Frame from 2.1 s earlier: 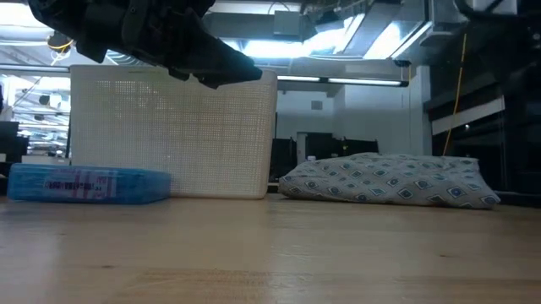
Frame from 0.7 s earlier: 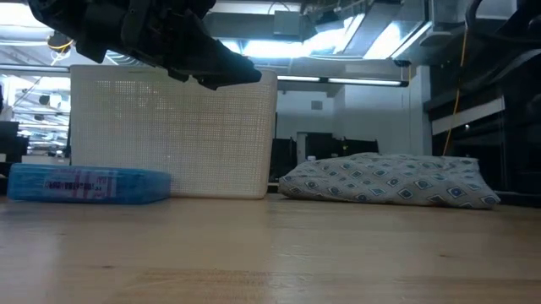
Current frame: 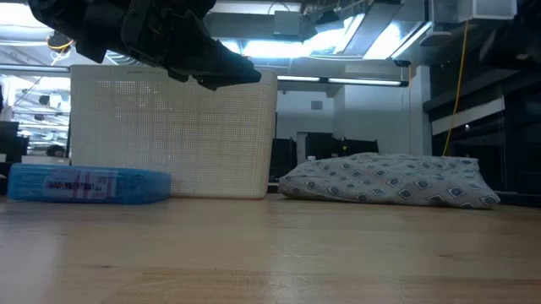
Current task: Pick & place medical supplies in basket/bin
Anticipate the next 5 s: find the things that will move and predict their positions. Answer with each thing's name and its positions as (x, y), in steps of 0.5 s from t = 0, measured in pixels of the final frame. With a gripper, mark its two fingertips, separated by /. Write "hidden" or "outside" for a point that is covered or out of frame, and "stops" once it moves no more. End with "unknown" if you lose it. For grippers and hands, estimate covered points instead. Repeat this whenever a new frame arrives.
red bandage roll: hidden hidden hidden hidden hidden hidden hidden (538, 194) (504, 83) hidden hidden
right gripper: outside outside outside outside outside outside outside (539, 193)/(517, 180) (524, 74)/(496, 69) outside outside

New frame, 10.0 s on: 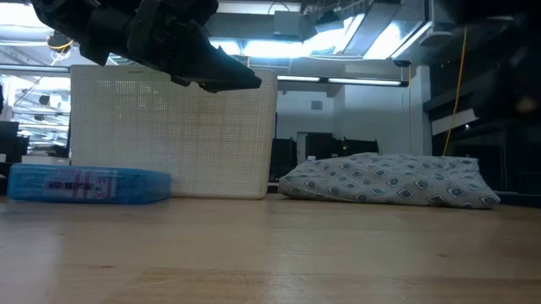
left gripper: (260, 84)/(253, 73) (260, 84)/(253, 73) (260, 85)/(252, 74) (260, 85)/(252, 74) (264, 72)/(255, 61) outside (356, 76)/(331, 73) (370, 143)/(342, 141) (352, 170)/(338, 160) (332, 180)/(330, 161) (326, 181)/(333, 176)

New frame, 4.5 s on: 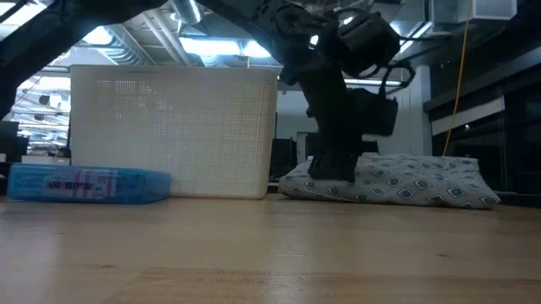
patterned hospital gown: (390, 180) (390, 180) (390, 180) (390, 180) (389, 180) (387, 180) (389, 181) (386, 181) (397, 181) (394, 172) (379, 156)
left gripper: (332, 180)/(330, 161) (326, 181)/(333, 176) (320, 182)/(336, 190) (318, 194)/(334, 186) (321, 199)/(332, 187) (322, 199)/(329, 190) (325, 202)/(330, 194) (326, 200)/(330, 195) (337, 199)/(341, 193) (347, 171)/(350, 166) (348, 129)/(352, 124)

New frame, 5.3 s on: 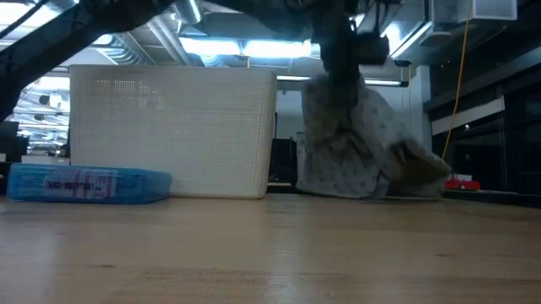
patterned hospital gown: (366, 144) (345, 63) (286, 38) (231, 26) (199, 64) (179, 95) (188, 115) (188, 128) (188, 140) stops
left gripper: (342, 105)/(346, 101) (314, 15)/(318, 11) outside outside outside (152, 63)/(157, 60) (188, 87)/(193, 84) (186, 109)/(196, 106) (187, 122)/(202, 120) (198, 99)/(212, 97) outside

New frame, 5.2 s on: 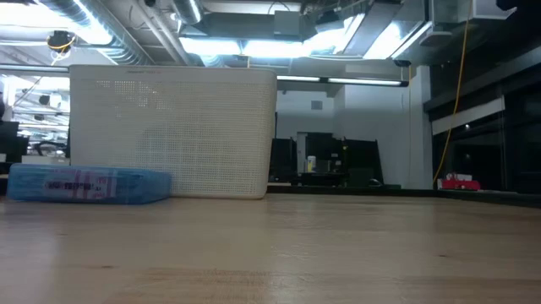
left gripper: outside outside outside outside outside (87, 28)/(85, 2) (103, 68)/(100, 10) (102, 79)/(104, 30) (101, 82)/(100, 36) (101, 83)/(99, 38) (104, 83)/(110, 43)
right gripper: outside outside outside outside outside outside outside (536, 56)/(527, 19) (515, 83)/(511, 45) (496, 102)/(492, 66) (468, 105)/(466, 79)

